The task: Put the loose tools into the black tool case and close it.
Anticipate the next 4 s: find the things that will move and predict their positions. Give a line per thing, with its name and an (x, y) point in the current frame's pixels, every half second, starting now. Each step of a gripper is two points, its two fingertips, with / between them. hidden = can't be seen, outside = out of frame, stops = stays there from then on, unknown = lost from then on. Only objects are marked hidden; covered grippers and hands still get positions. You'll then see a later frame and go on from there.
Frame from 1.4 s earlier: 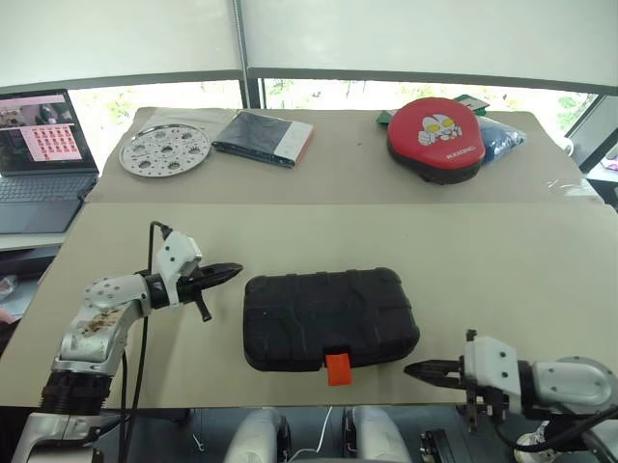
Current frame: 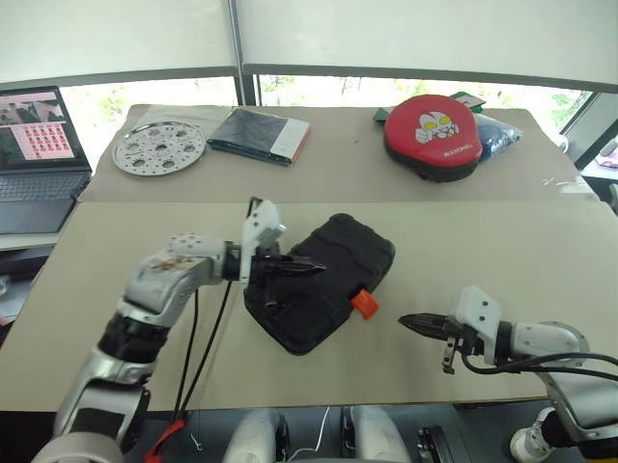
left gripper: (325, 266)/(325, 268) (346, 275)/(346, 277) (344, 278)/(344, 280) stops
right gripper: (398, 318)/(398, 321) (380, 315)/(380, 318) (374, 314)/(374, 317) (378, 313)/(378, 316) (362, 317)/(362, 320) (359, 311)/(359, 314) (356, 307)/(356, 310) (358, 303)/(358, 306) (354, 306)/(354, 309)

